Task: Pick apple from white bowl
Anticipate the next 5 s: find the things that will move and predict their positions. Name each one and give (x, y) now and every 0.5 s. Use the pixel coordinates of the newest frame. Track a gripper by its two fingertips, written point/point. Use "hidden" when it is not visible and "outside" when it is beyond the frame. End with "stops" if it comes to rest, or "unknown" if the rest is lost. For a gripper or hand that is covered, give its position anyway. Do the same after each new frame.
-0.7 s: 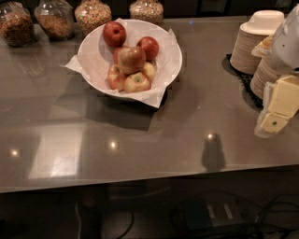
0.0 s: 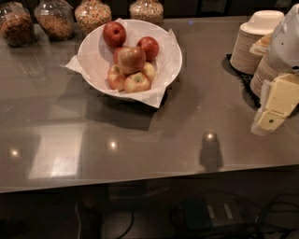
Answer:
robot gripper with cream fingers: (258, 131)/(252, 50) (232, 116)/(233, 41) (205, 102)/(214, 32) (178, 88)/(193, 24) (156, 80)/(172, 21) (140, 79)/(155, 22) (131, 77)/(145, 28) (127, 75)/(138, 36) (123, 77)/(136, 40) (122, 81)/(135, 44) (122, 77)/(134, 47)

